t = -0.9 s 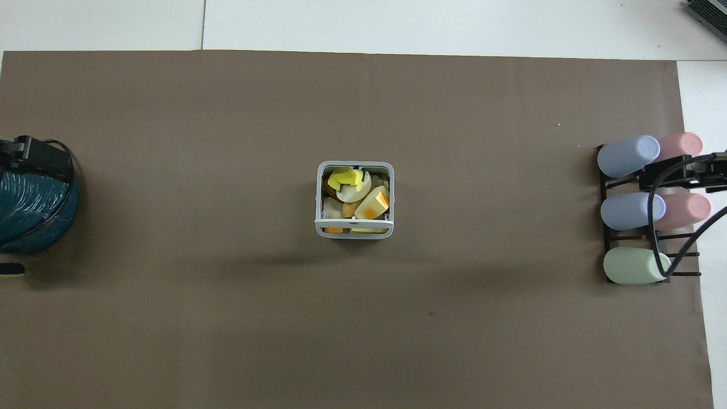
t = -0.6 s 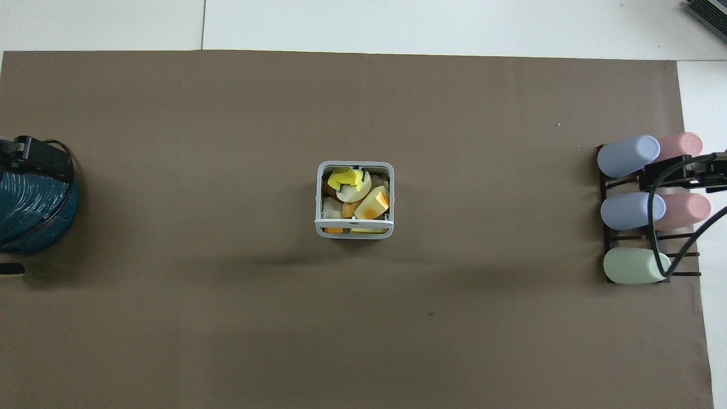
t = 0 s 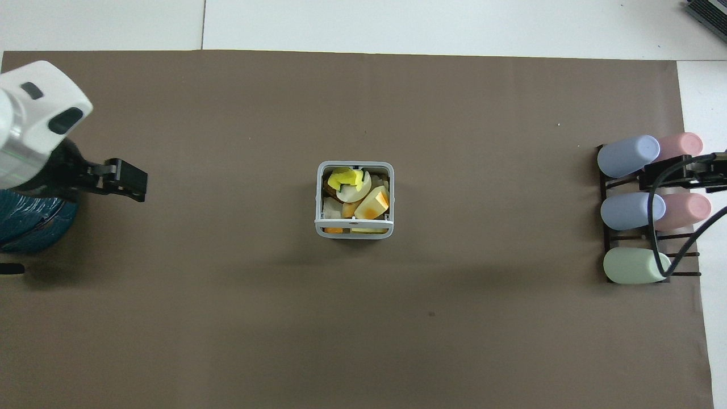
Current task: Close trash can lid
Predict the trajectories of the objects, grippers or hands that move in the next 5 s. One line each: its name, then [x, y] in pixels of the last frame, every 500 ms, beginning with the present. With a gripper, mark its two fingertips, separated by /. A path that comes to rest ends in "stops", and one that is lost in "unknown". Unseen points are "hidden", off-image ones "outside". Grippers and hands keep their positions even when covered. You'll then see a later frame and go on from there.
white trash can lid: [354, 226] [354, 226] [354, 226] [354, 226] [355, 207] [356, 200] stops
robot's left gripper: [181, 204]/[120, 208] [260, 233]/[225, 242] [316, 252]/[307, 255] [351, 229]/[344, 232] [346, 188]/[341, 191] [354, 174]/[349, 178] [357, 171]/[352, 175] [354, 172]/[348, 176] [283, 161]/[275, 164] [163, 173]/[151, 174] [88, 176]/[66, 177]

